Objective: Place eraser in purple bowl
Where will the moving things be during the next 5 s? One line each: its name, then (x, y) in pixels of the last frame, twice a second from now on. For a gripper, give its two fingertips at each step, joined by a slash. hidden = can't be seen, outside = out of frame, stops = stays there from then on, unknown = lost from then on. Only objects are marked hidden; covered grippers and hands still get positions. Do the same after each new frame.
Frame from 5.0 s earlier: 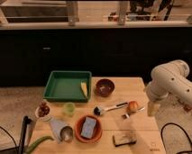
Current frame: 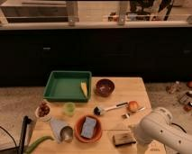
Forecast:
robot's right gripper: (139, 152)/(129, 127) (140, 152)/(130, 128) (140, 152)/(130, 128) (138, 151)/(129, 127) (134, 150)/(124, 125) (131, 150)/(122, 126) (131, 149)/(122, 126) (129, 144)/(124, 131) (127, 139)/(126, 137) stops

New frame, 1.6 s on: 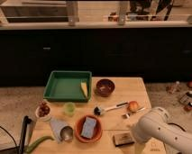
wooden eraser with black felt: (124, 139) (124, 139) (124, 139) (124, 139) (124, 140) (124, 141) (125, 141) (125, 141) (124, 137) (123, 134) (122, 131)
robot's right gripper: (137, 151)/(127, 126) (133, 150)/(123, 126) (132, 150)/(122, 126) (131, 149)/(122, 126) (128, 143)/(124, 133) (127, 139)/(126, 137) (128, 138)/(127, 137) (127, 138)/(127, 136) (127, 138)/(127, 137) (127, 136)/(127, 135) (127, 134)/(126, 133)

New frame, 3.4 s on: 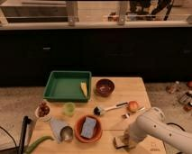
wooden eraser with black felt: (125, 141) (124, 138) (123, 135) (123, 132) (122, 129) (121, 126) (120, 123) (120, 120) (119, 117) (118, 114) (118, 111)
robot's right gripper: (127, 138)/(127, 136) (127, 138)/(127, 137) (128, 137)/(127, 136) (127, 135)/(127, 134) (126, 132)/(126, 131) (126, 129)/(125, 128) (124, 126)/(123, 125) (123, 122)/(122, 121) (122, 118)/(121, 117) (120, 113)/(119, 112) (119, 109)/(118, 107)

